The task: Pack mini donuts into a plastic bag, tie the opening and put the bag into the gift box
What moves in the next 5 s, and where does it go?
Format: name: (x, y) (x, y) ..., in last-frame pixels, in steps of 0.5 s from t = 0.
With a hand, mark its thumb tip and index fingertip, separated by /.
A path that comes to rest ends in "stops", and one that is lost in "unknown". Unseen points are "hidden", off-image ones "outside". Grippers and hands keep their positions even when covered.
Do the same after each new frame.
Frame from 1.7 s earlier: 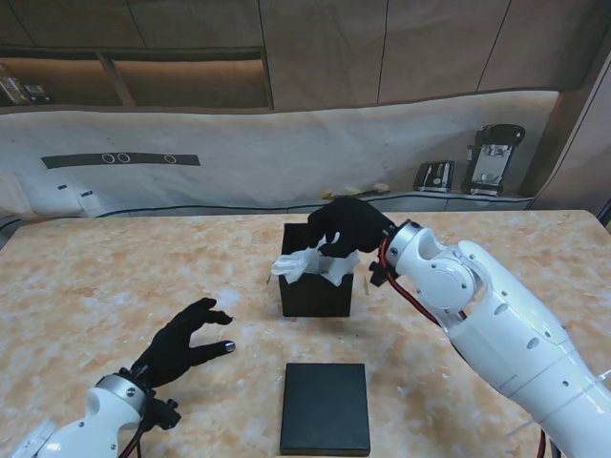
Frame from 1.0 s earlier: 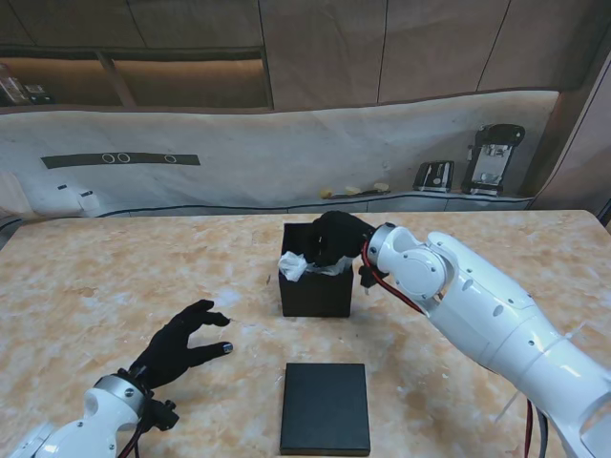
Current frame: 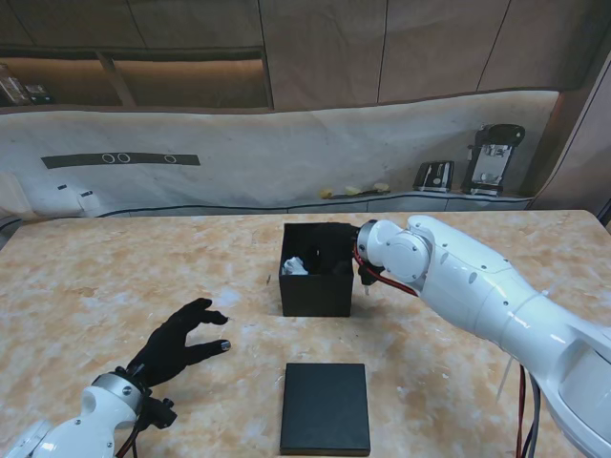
left robot hand: (229, 344)/(228, 320) (231, 344)/(230, 318) (238, 342)/(236, 315) (254, 342)/(249, 308) (268, 348)/(255, 313) (274, 364)/(263, 340) (278, 380)/(265, 362) (280, 390)/(266, 376) (284, 392)/(270, 383) (290, 387)/(277, 382) (294, 384)/(282, 381)
right robot hand: (317, 272)/(306, 265) (320, 256)/(306, 256) (334, 254)/(327, 235) (366, 316)/(362, 288) (368, 341)/(371, 313) (362, 370)/(368, 346) (356, 385)/(364, 365) (351, 393)/(362, 376) (347, 394)/(356, 378) stops

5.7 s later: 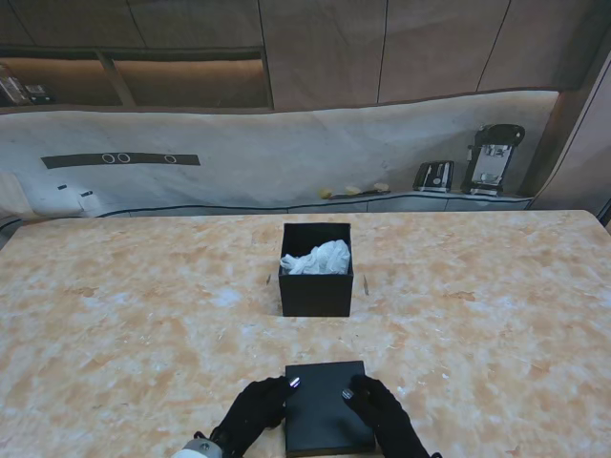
black square box lid: (327, 408) (327, 407) (325, 398) (319, 382) (315, 357) (313, 327) (311, 300) (309, 279) (309, 260) (313, 250) (316, 246)
left robot hand: (299, 380)/(287, 380) (299, 375)/(288, 374) (295, 367)/(287, 364) (291, 352)/(282, 348) (288, 327)/(279, 323) (286, 299)/(277, 294) (285, 272)/(275, 266) (286, 248)/(276, 244) (290, 227)/(278, 225) (296, 215)/(283, 216) (299, 210)/(286, 214)
right robot hand: (343, 392)/(351, 379) (345, 393)/(352, 380) (345, 389)/(349, 373) (343, 379)/(346, 359) (340, 358)/(342, 337) (336, 330)/(338, 310) (332, 304)/(334, 286) (327, 280)/(331, 264) (324, 257)/(329, 244) (326, 241)/(332, 232) (328, 234)/(336, 227)

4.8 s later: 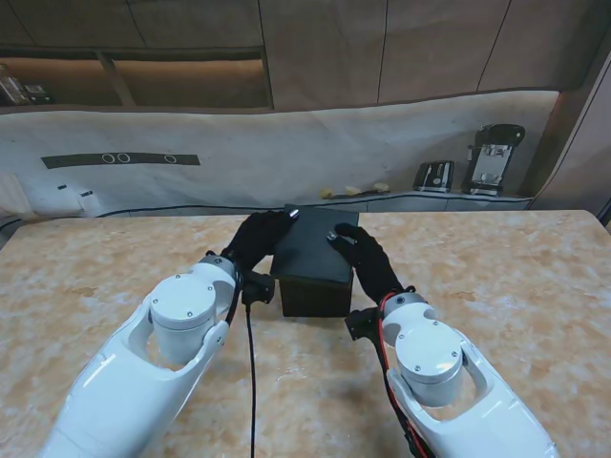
left robot hand: (298, 211)/(285, 214) (300, 210)/(287, 214) (301, 212)/(287, 215) (303, 212)/(289, 215) (305, 213)/(291, 215) (305, 216)/(291, 218) (305, 218)/(290, 220) (303, 219)/(288, 221) (300, 220)/(287, 221) (295, 222)/(285, 221) (290, 223)/(282, 219)

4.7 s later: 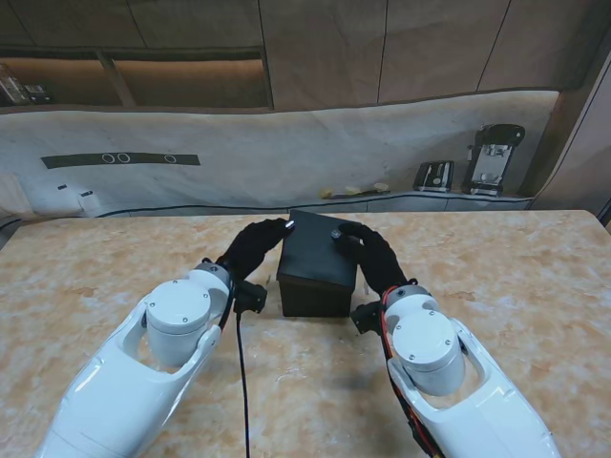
left robot hand: (293, 222)/(284, 220) (287, 231)/(278, 221) (276, 252)/(264, 229) (262, 269)/(247, 244) (255, 278)/(241, 254) (251, 280)/(236, 255) (248, 281)/(233, 257) stops
right robot hand: (332, 233)/(339, 226) (344, 239)/(355, 223) (359, 267)/(379, 233) (361, 300)/(385, 265) (353, 321)/(378, 286) (345, 308)/(370, 276) (340, 297)/(362, 268) (341, 296)/(356, 266) (341, 291)/(355, 263) stops

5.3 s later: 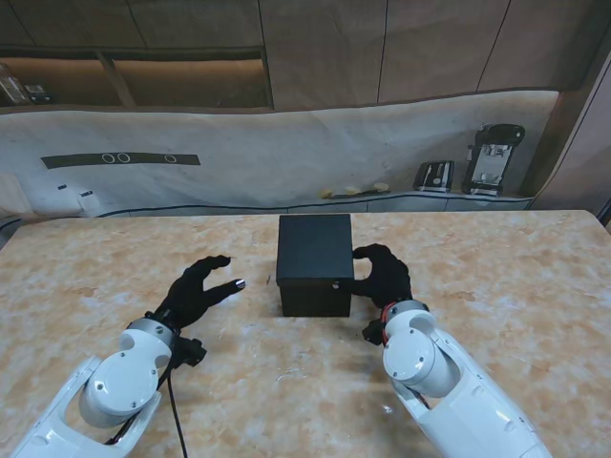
left robot hand: (244, 282)/(230, 259) (243, 281)/(229, 258) (242, 279)/(228, 257) (242, 278)/(228, 257) (244, 279)/(230, 257) (255, 286)/(241, 258) (267, 293)/(253, 259) (287, 299)/(271, 263) (293, 294)/(276, 260) (295, 288)/(277, 256) (292, 287)/(275, 254)
right robot hand: (333, 284)/(352, 254) (333, 283)/(355, 253) (332, 281)/(356, 251) (332, 278)/(357, 249) (339, 279)/(365, 251) (359, 284)/(383, 252) (376, 287)/(397, 253) (383, 289)/(403, 252) (385, 292)/(405, 254) stops

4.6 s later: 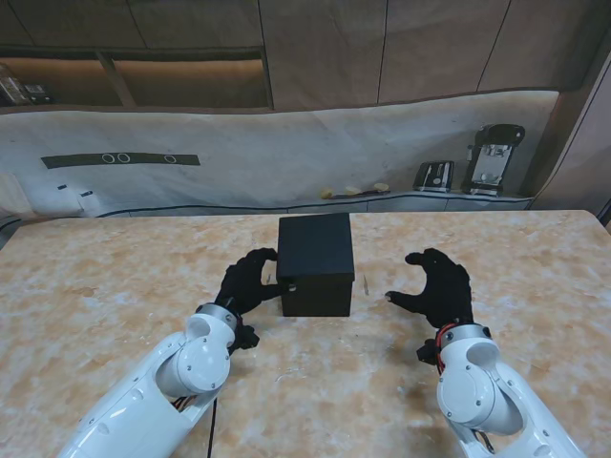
left robot hand: (295, 287)/(278, 256) (291, 286)/(274, 253) (286, 285)/(270, 251) (278, 263)/(270, 236) (274, 241)/(274, 224) (287, 246)/(284, 230) (291, 254)/(285, 232) (291, 258)/(285, 233) (275, 250)/(275, 228) (252, 274)/(246, 247) (249, 317)/(243, 285)
right robot hand: (386, 296)/(405, 259) (383, 295)/(402, 258) (380, 294)/(399, 257) (365, 278)/(379, 243) (350, 263)/(359, 229) (343, 266)/(352, 231) (343, 271)/(351, 237) (343, 273)/(352, 239) (349, 271)/(358, 234) (360, 284)/(370, 238) (367, 320)/(379, 271)

